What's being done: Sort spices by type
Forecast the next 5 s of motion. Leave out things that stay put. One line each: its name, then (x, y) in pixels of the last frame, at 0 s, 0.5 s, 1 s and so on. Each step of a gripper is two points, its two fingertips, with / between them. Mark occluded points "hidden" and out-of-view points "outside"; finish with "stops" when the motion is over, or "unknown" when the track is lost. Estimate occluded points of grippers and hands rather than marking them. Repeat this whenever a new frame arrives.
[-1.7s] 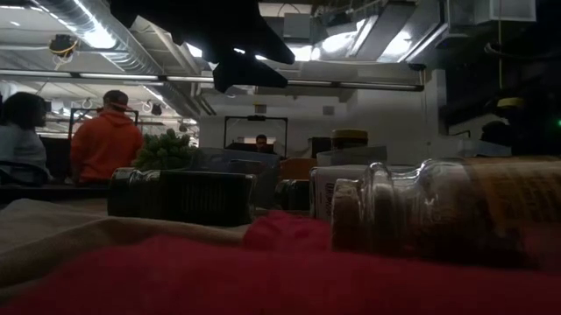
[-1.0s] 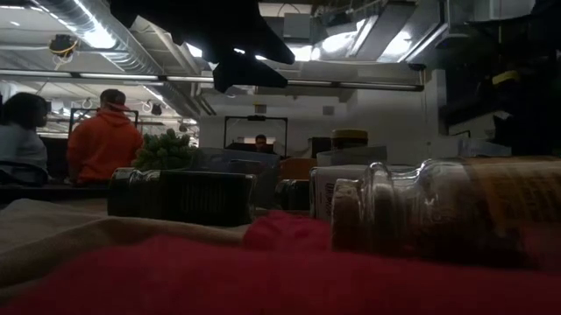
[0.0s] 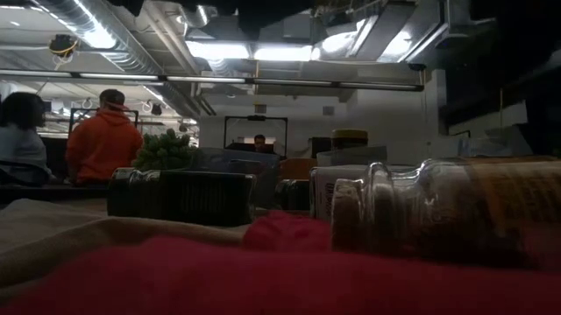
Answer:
white-labeled glass spice jar: (377, 194) (377, 194) (377, 194) (377, 194) (377, 194) (377, 194) (394, 164) (436, 89) (445, 65) (447, 58) (451, 54)
robot's left gripper: (314, 1)/outside (375, 6)/outside (380, 111)/(354, 109) (374, 147)/(340, 150) (373, 155)/(336, 161) (366, 204)/(327, 216) (368, 201)/(339, 210) (391, 125)/(379, 117) (406, 77)/(408, 55) (405, 83)/(411, 62) (406, 81)/(414, 58)
robot's right gripper: (491, 77)/(494, 90) (465, 37)/(463, 58) (465, 35)/(462, 57) (465, 34)/(462, 57) (465, 34)/(462, 56) (465, 34)/(462, 56) (465, 34)/(462, 56) (468, 4)/(455, 38) outside/(470, 30) outside/(469, 48) (512, 22)/(486, 69)

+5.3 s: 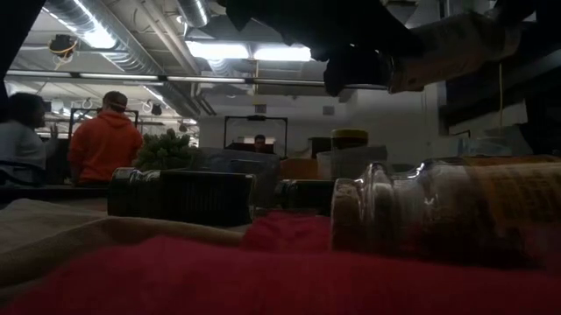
white-labeled glass spice jar: (453, 53) (452, 53) (447, 52) (439, 51) (436, 53) (460, 61) (510, 77) (530, 103) (540, 132) (550, 160) (553, 163)
robot's left gripper: (412, 74)/(420, 50) (413, 73)/(422, 48) (409, 78)/(418, 51) (409, 78)/(419, 50) (408, 80)/(421, 45) (373, 76)/(378, 42) (344, 73)/(344, 45) (337, 74)/(337, 48) (341, 69)/(341, 41) (342, 65)/(341, 37) (344, 56)/(339, 25)
robot's right gripper: (508, 24)/(483, 69) (500, 31)/(481, 65) (489, 22)/(470, 58) (474, 18)/(457, 52) (476, 21)/(459, 55) (508, 23)/(487, 56) (553, 42)/(541, 57) outside outside outside outside

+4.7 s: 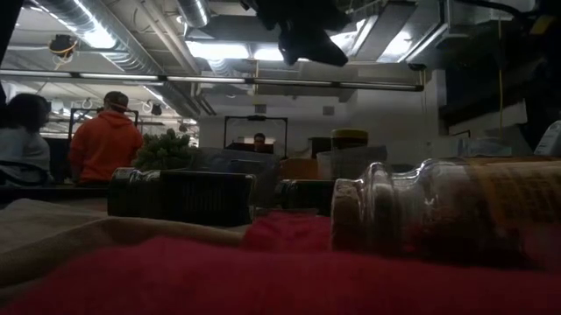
robot's left gripper: (343, 61)/(341, 31) (347, 53)/(342, 22) (347, 53)/(342, 22) (318, 78)/(313, 50) (207, 120)/(198, 98) (174, 130)/(163, 120) (150, 193)/(135, 196) (147, 219)/(134, 229) (150, 203)/(135, 221) (132, 197)/(124, 219) (136, 197)/(131, 217)
robot's right gripper: outside outside outside outside outside/(551, 74) outside/(541, 72) outside/(536, 70) (540, 35)/(511, 62) (540, 35)/(511, 62) (533, 38)/(507, 62) (531, 37)/(505, 62)

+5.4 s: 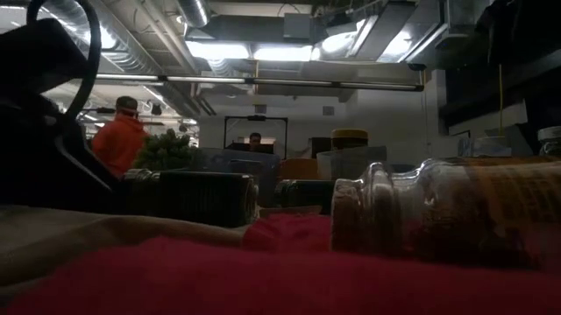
dark green square spice jar: (190, 199) (196, 199) (200, 199) (204, 199) (208, 199) (213, 199) (267, 130) (313, 76) (328, 81) (333, 81) (334, 81)
robot's left gripper: (131, 194)/(126, 208) (151, 192)/(146, 198) (179, 194)/(176, 203) (177, 199)/(182, 199) (175, 207)/(171, 213) (176, 205)/(171, 213) (212, 159)/(210, 145) (276, 105)/(276, 70) (292, 105)/(292, 73) (296, 104)/(297, 73) (300, 104)/(303, 75)
robot's right gripper: (528, 33)/(502, 60) (520, 36)/(496, 60) (520, 36)/(496, 60) (520, 36)/(496, 60) (518, 34)/(495, 59) (513, 27)/(490, 55) outside/(443, 20) outside/(382, 16) (352, 7)/(344, 55) (348, 44)/(339, 93) (343, 59)/(337, 98)

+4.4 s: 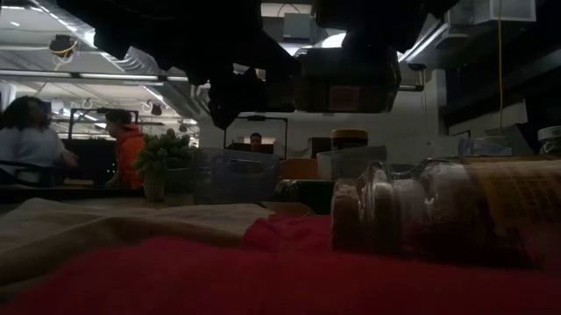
dark green square spice jar: (333, 81) (333, 81) (334, 82) (333, 82) (338, 76) (389, 46) (454, 10) hidden hidden hidden hidden
robot's left gripper: (295, 105)/(297, 74) (300, 102)/(302, 72) (314, 79)/(317, 48) (321, 64)/(323, 34) (319, 64)/(322, 27) (306, 25)/outside (305, 26)/outside (299, 39)/(293, 4) (295, 26)/outside (292, 19)/outside (292, 19)/outside
robot's right gripper: (349, 41)/(340, 90) (345, 50)/(337, 95) (343, 63)/(336, 104) (322, 55)/(316, 94) (327, 54)/(320, 91) (386, 33)/(376, 69) outside/(456, 10) outside outside outside outside

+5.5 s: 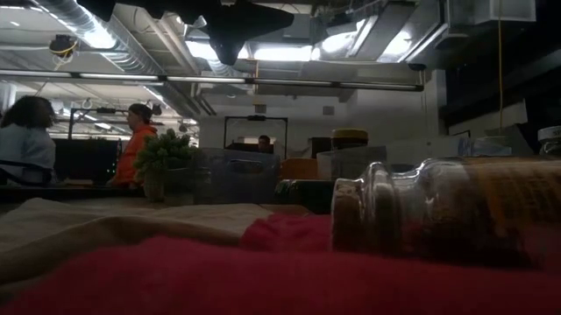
robot's left gripper: (292, 19)/outside (292, 20)/outside (291, 21)/outside (290, 25)/outside (283, 41)/outside (283, 41)/outside (283, 41)/outside (281, 46)/(269, 2) (281, 46)/(269, 2) (280, 49)/(268, 5) (274, 60)/(263, 18)
robot's right gripper: outside outside outside outside outside outside outside outside outside outside outside/(451, 79)

